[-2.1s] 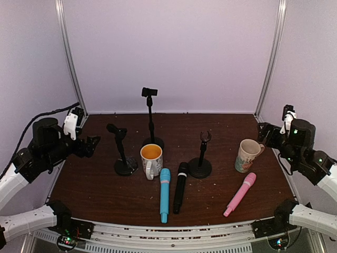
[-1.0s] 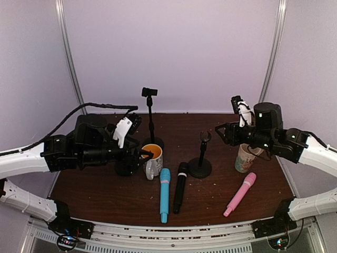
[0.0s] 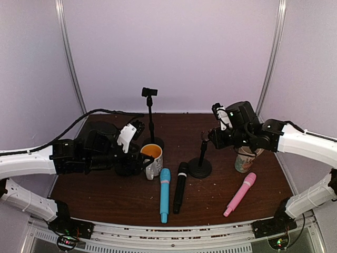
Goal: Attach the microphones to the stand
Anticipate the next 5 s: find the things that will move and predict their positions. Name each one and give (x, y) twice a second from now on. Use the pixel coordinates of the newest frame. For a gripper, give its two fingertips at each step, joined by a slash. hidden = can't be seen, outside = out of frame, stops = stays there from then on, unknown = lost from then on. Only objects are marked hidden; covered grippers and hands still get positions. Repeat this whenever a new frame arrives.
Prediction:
pink microphone: (241, 193) (241, 193) (241, 193) (241, 193) (241, 193) (241, 193) (241, 193) (241, 193) (240, 195) (235, 177) (223, 142)
short black stand with U-shaped holder: (202, 158) (202, 158) (202, 170) (203, 181) (204, 183) stops
left gripper: (154, 159)/(151, 157) (155, 158)/(152, 156) (153, 160)/(150, 158) (153, 162)/(150, 160) (155, 160)/(152, 157) (158, 153)/(154, 150) (155, 142)/(149, 139) (147, 142)/(141, 139) (146, 143)/(140, 139) (149, 144)/(143, 140) (159, 148)/(151, 137)
right gripper: (207, 137)/(209, 132) (205, 138)/(207, 134) (208, 145)/(209, 141) (207, 155)/(208, 151) (216, 151)/(222, 145) (231, 153)/(240, 146) (241, 180)/(249, 179) (238, 191)/(248, 195) (236, 192)/(247, 197) (230, 173)/(240, 176) (215, 144)/(225, 144)

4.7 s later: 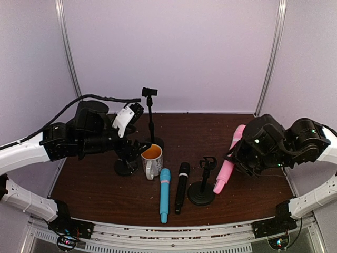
pink microphone: (230, 159) (217, 127) (207, 119) (201, 116) (198, 115) (196, 117) (191, 127) (184, 155) (182, 170) (184, 169) (185, 169)
left gripper: (151, 145)/(146, 141) (166, 151)/(156, 134) (184, 154)/(181, 138) (192, 152)/(190, 138) (194, 149)/(192, 138) (190, 149)/(188, 143) (181, 157)/(179, 151) (163, 179)/(165, 170) (156, 190)/(159, 181) (159, 190)/(161, 180) (161, 191)/(163, 180)
right gripper: (224, 157)/(234, 158) (207, 132)/(217, 132) (195, 130)/(206, 128) (190, 126)/(201, 125) (187, 123)/(198, 122) (184, 127)/(197, 123) (186, 140)/(200, 126) (194, 159)/(203, 137) (194, 170)/(199, 147) (193, 170)/(197, 150) (192, 170)/(196, 152)

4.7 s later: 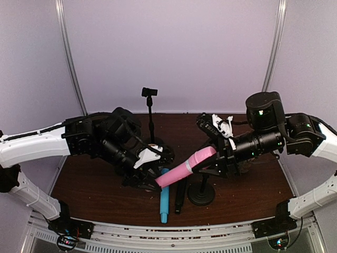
pink microphone: (185, 169) (186, 170) (187, 171) (194, 166) (240, 132) (258, 137) (261, 140) (257, 143) (251, 145) (243, 142) (247, 141)
short black stand with U-shaped holder: (204, 184) (204, 184) (204, 184) (204, 184) (204, 184) (204, 184) (204, 184) (203, 179) (203, 167) (205, 168) (206, 169)
left gripper: (161, 190)/(162, 180) (162, 191)/(163, 181) (163, 191)/(165, 180) (165, 184)/(166, 170) (176, 153)/(168, 137) (203, 180)/(198, 171) (211, 174)/(204, 169) (210, 168)/(203, 165) (210, 155)/(203, 153) (213, 156)/(206, 154) (214, 157)/(207, 154)
right gripper: (192, 170)/(196, 151) (193, 171)/(196, 153) (194, 171)/(196, 154) (201, 167)/(206, 151) (245, 133)/(254, 126) (263, 137)/(269, 131) (267, 140)/(273, 134) (264, 143)/(270, 137) (260, 145)/(266, 138) (248, 143)/(256, 136) (253, 142)/(260, 136)

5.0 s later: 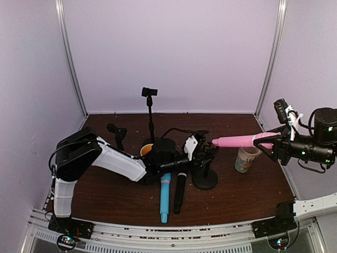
pink microphone: (247, 141) (241, 144) (235, 146) (233, 146) (230, 145) (228, 144) (223, 145) (222, 145) (225, 144) stops
right gripper: (254, 142)/(261, 135) (246, 146)/(253, 138) (239, 150)/(246, 141) (235, 149)/(243, 140) (232, 149)/(240, 140) (228, 148)/(237, 140) (225, 151)/(233, 141) (223, 152)/(231, 141) (224, 149)/(232, 140) (225, 148)/(234, 139) (227, 148)/(234, 139)

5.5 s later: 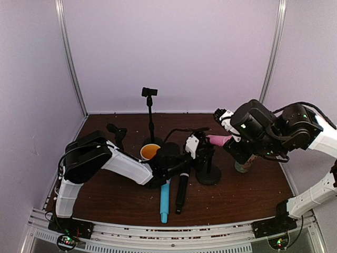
pink microphone: (223, 141) (219, 142) (215, 141) (213, 141) (210, 140) (207, 139) (209, 126) (219, 120) stops
short black stand with U-shaped holder: (209, 164) (204, 162) (203, 162) (202, 162) (201, 161) (200, 161) (203, 152) (212, 144) (212, 142) stops
black microphone: (183, 188) (183, 188) (183, 188) (180, 187) (177, 187) (175, 187) (176, 187) (177, 187) (179, 187) stops
left gripper: (215, 151)/(209, 149) (210, 149)/(203, 147) (209, 149)/(203, 147) (207, 148)/(201, 146) (205, 148)/(200, 146) (204, 147)/(198, 145) (211, 157)/(199, 150) (210, 159)/(198, 151) (206, 156)/(195, 149) (184, 146)/(172, 136) (141, 150)/(131, 136)
right gripper: (223, 147)/(230, 138) (220, 149)/(226, 140) (214, 146)/(222, 138) (210, 146)/(219, 138) (207, 145)/(216, 137) (204, 143)/(213, 136) (208, 131)/(216, 123) (214, 123)/(224, 117) (214, 119)/(225, 114) (215, 122)/(224, 117) (206, 143)/(214, 137)

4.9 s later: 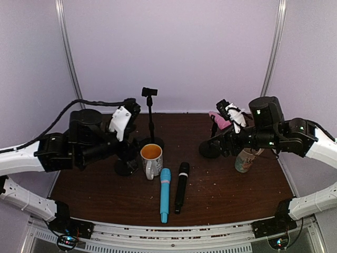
short black stand with spring clamp: (122, 153) (122, 153) (122, 153) (120, 151) (129, 149) (160, 154) (195, 166) (208, 175) stops
left gripper: (146, 145)/(136, 129) (126, 165)/(116, 157) (125, 158)/(114, 155) (125, 146)/(117, 145) (135, 144)/(128, 142) (169, 154)/(162, 150) (203, 166)/(197, 162) (216, 177)/(209, 171) (211, 184)/(203, 174) (208, 186)/(202, 175) (213, 183)/(206, 176)
right gripper: (208, 142)/(216, 136) (202, 147)/(209, 139) (198, 151)/(204, 143) (190, 156)/(200, 146) (192, 154)/(200, 145) (211, 148)/(221, 139) (234, 154)/(245, 148) (239, 157)/(251, 152) (235, 159)/(245, 154) (233, 160)/(243, 155) (232, 160)/(243, 155)

